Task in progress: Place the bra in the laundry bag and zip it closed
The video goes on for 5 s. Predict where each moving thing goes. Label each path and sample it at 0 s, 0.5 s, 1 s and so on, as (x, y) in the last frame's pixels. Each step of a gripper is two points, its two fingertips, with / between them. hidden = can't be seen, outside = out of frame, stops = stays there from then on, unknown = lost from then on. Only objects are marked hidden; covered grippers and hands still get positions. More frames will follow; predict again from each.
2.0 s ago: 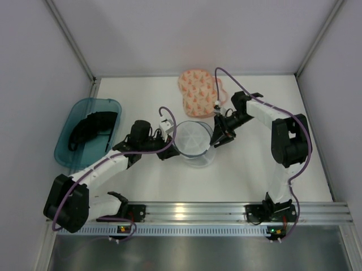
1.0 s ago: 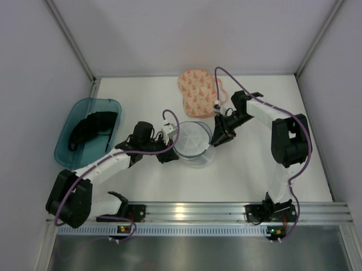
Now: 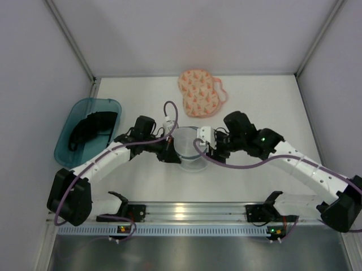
white mesh laundry bag: (191, 148) (190, 148) (189, 148) (190, 150) (187, 150) (183, 151) (179, 150) (171, 148) (171, 151) (172, 150) (177, 154)
robot's left gripper: (181, 161)/(181, 161) (184, 161)/(184, 161) (179, 156)/(179, 156) (176, 154)/(176, 154) (177, 155)/(177, 155) (175, 155)/(175, 155) (169, 147)/(169, 147) (170, 148)/(170, 148) (171, 149)/(171, 149) (169, 145)/(169, 145) (179, 153)/(179, 153)
robot's right gripper: (207, 158)/(207, 145) (191, 161)/(190, 151) (193, 153)/(193, 153) (195, 156)/(195, 141) (182, 162)/(181, 149) (186, 154)/(186, 154) (199, 163)/(198, 149) (173, 153)/(174, 139) (175, 148)/(175, 148) (197, 157)/(197, 153) (185, 153)/(187, 138)

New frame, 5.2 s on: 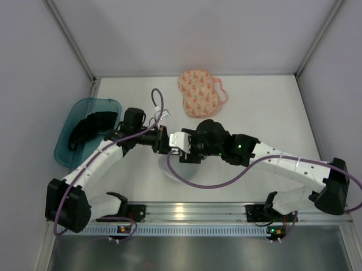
white mesh laundry bag: (179, 156) (179, 155) (180, 147) (169, 149) (169, 152) (180, 155) (227, 129) (267, 101) (274, 94) stops
robot's left gripper: (179, 153)/(179, 153) (179, 152)/(179, 152) (172, 141)/(172, 141) (171, 140)/(171, 140) (172, 142)/(172, 142) (172, 146)/(172, 146) (164, 133)/(170, 139) (151, 117)/(165, 122) (148, 117)/(163, 122) (189, 101)/(196, 107) (209, 106)/(214, 110)
robot's right gripper: (183, 154)/(184, 139) (183, 150)/(183, 150) (194, 148)/(194, 148) (186, 149)/(188, 133) (179, 143)/(179, 142) (185, 143)/(185, 143) (223, 125)/(223, 125) (272, 85)/(272, 85) (269, 89)/(272, 84) (265, 83)/(282, 69) (262, 90)/(284, 79)

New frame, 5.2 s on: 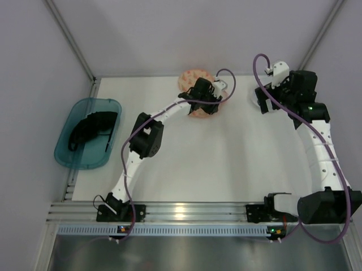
pink patterned laundry bag: (201, 94) (205, 103) (205, 115) (196, 129) (191, 137) stops
black bra: (92, 128) (92, 128) (92, 128) (92, 128) (92, 128) (92, 128) (92, 128) (92, 128) (93, 127) (94, 117) (103, 100)
robot's left gripper: (213, 108)/(217, 111) (214, 113)/(214, 113) (206, 109)/(206, 109) (160, 139)/(160, 139) (142, 140)/(154, 135) (94, 124)/(112, 117) (80, 130)/(96, 122) (97, 129)/(106, 122) (97, 123)/(105, 116) (105, 126)/(107, 124) (101, 91)/(101, 91)
robot's right gripper: (259, 101)/(280, 91) (259, 103)/(280, 92) (256, 111)/(275, 101) (238, 122)/(250, 117) (209, 140)/(219, 134) (209, 153)/(220, 147) (225, 148)/(238, 143) (230, 138)/(244, 131) (231, 140)/(245, 133) (231, 139)/(246, 132) (233, 136)/(247, 130)

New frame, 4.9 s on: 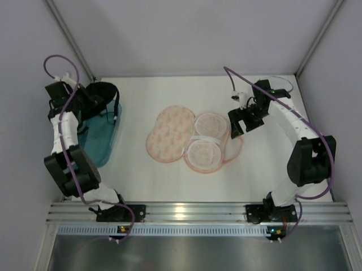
black bra: (96, 102) (158, 90) (190, 110) (202, 135) (205, 160) (204, 181) (196, 191) (196, 190) (194, 195) (195, 197) (195, 199)
robot's left gripper: (102, 99)/(102, 99) (155, 94)/(155, 94) (188, 118)/(188, 118) (198, 126)/(198, 126) (200, 156)/(200, 156) (198, 180)/(198, 180) (186, 192)/(186, 192) (188, 189)/(188, 189) (186, 196)/(186, 196) (188, 197)/(188, 197) (188, 199)/(188, 199)
robot's right gripper: (232, 137)/(246, 131) (234, 130)/(247, 126) (232, 134)/(243, 131) (226, 126)/(233, 128) (212, 148)/(218, 153) (209, 143)/(216, 144) (199, 160)/(205, 155) (187, 157)/(194, 151) (184, 161)/(191, 154) (182, 165)/(188, 156) (186, 164)/(191, 157)

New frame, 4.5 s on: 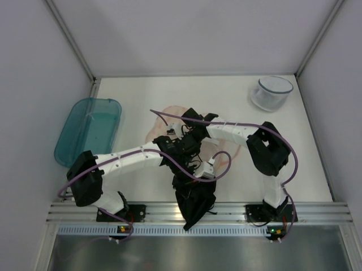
black bra: (195, 198) (195, 199) (194, 203) (193, 206) (193, 206) (193, 206) (206, 182) (219, 147) (235, 116) (238, 117) (246, 113)
robot's left gripper: (188, 197)/(188, 197) (188, 200)/(188, 200) (186, 206)/(186, 206) (185, 206)/(185, 206) (185, 206)/(185, 206) (185, 206)/(185, 206) (189, 202)/(189, 202) (213, 150)/(213, 150) (225, 108)/(225, 108) (232, 126)/(232, 126) (235, 118)/(235, 118)
robot's right gripper: (182, 164)/(188, 156) (186, 164)/(190, 156) (180, 161)/(184, 153) (180, 163)/(183, 157) (180, 162)/(182, 157) (181, 162)/(181, 162) (180, 143)/(180, 143) (206, 80)/(206, 80) (236, 32)/(236, 32) (258, 22)/(258, 22) (272, 10)/(272, 10)

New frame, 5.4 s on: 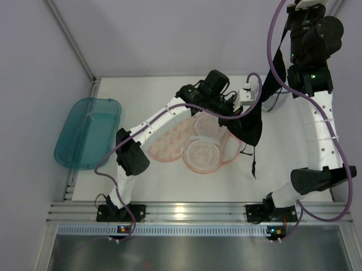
black bra: (257, 107) (240, 118) (223, 130) (206, 142) (203, 142) (201, 143) (203, 142) stops
robot's left gripper: (241, 127)/(241, 127) (223, 144)/(223, 144) (201, 154)/(201, 154) (193, 158)/(194, 158) (189, 155)/(195, 157) (185, 149)/(191, 153) (185, 159)/(186, 160) (194, 155)/(195, 155) (188, 136)/(194, 139) (158, 119)/(166, 118) (150, 126)/(157, 123)
robot's right gripper: outside (255, 41)/(255, 41) (218, 69)/(218, 69) (199, 84)/(206, 80) (219, 72)/(237, 65) (229, 101)/(236, 99) (224, 128)/(227, 127) (225, 134)/(227, 134) (224, 120)/(227, 119) (192, 110)/(198, 106) (187, 121)/(192, 117)

